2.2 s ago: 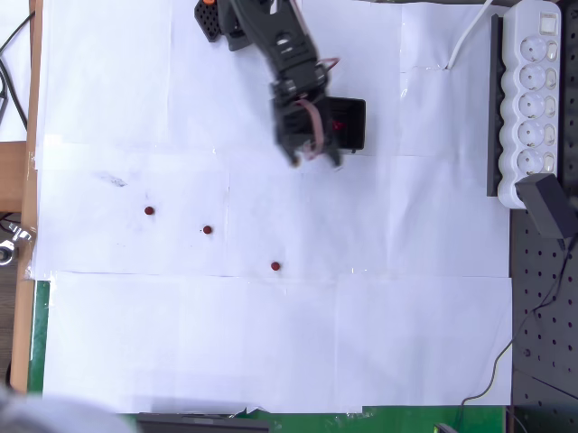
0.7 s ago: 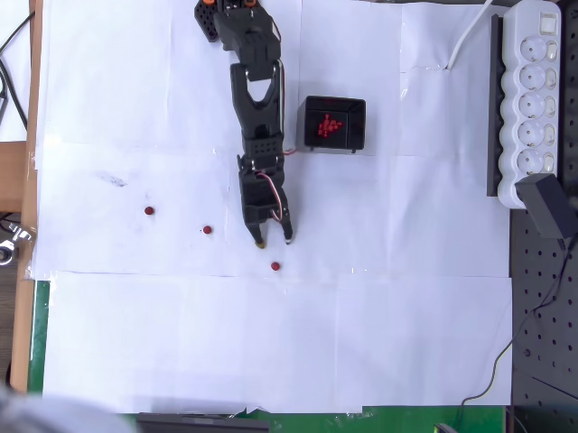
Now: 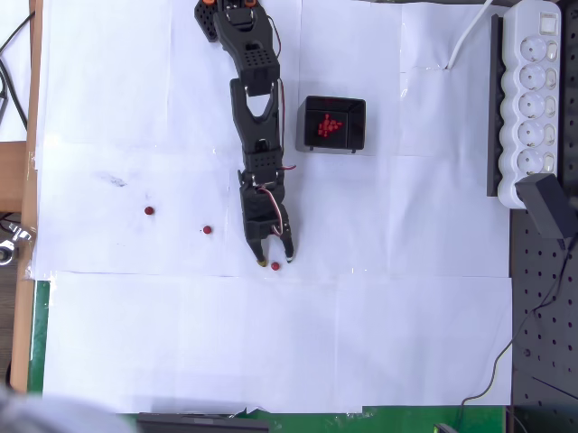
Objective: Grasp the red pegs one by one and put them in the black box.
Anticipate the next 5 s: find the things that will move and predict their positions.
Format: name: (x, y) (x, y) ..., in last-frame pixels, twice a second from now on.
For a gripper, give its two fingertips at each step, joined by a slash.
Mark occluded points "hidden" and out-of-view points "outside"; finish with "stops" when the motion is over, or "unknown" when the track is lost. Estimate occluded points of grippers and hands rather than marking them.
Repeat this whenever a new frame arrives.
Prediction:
red peg: (275, 266) (275, 266) (274, 267) (268, 266) (280, 223) (331, 142) (326, 140) (322, 139) stops
black robot gripper: (263, 264)/(290, 261) (264, 269)/(289, 266) (264, 269)/(280, 267) (262, 267)/(275, 266) (274, 222)/(287, 223) (322, 140)/(339, 142) (299, 152)/(327, 156) (275, 165)/(315, 170) (209, 196)/(238, 201) (200, 213)/(222, 217) (196, 225)/(217, 230)

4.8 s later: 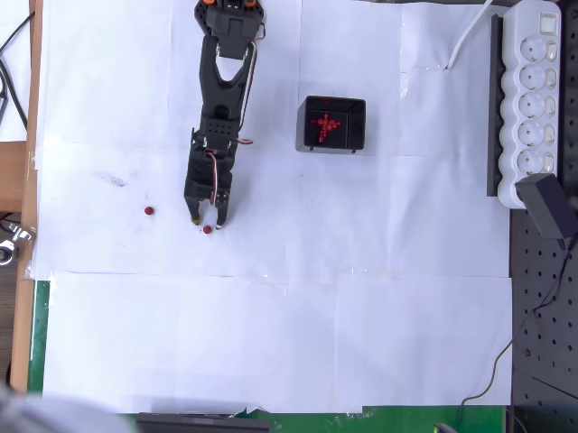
red peg: (207, 229) (207, 229) (207, 229) (206, 229) (205, 221) (290, 147) (327, 123) stops
black robot gripper: (196, 222)/(219, 227) (195, 229)/(215, 234) (195, 231)/(215, 235) (196, 228)/(212, 232) (199, 220)/(212, 224) (284, 144)/(297, 149) (322, 120)/(335, 125) (283, 140)/(314, 144) (196, 160)/(223, 170) (152, 181)/(172, 192) (143, 204)/(159, 212)

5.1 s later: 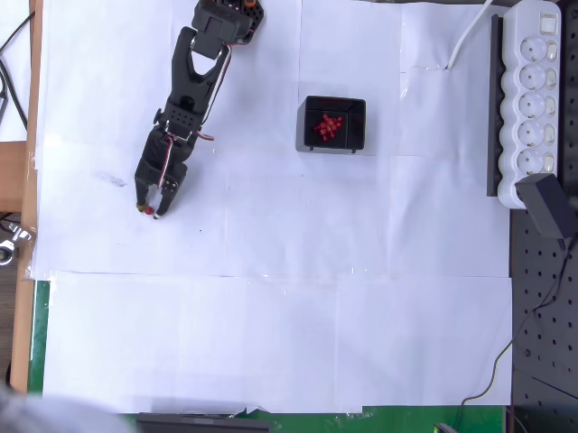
red peg: (149, 210) (153, 198) hidden (333, 127) hidden (329, 129) stops
black robot gripper: (141, 208)/(156, 216) (147, 197)/(159, 202) (242, 148)/(255, 152) (304, 130)/(316, 135) (313, 135)/(348, 144) (227, 120)/(248, 125) (219, 101)/(228, 103) (219, 98)/(228, 100) stops

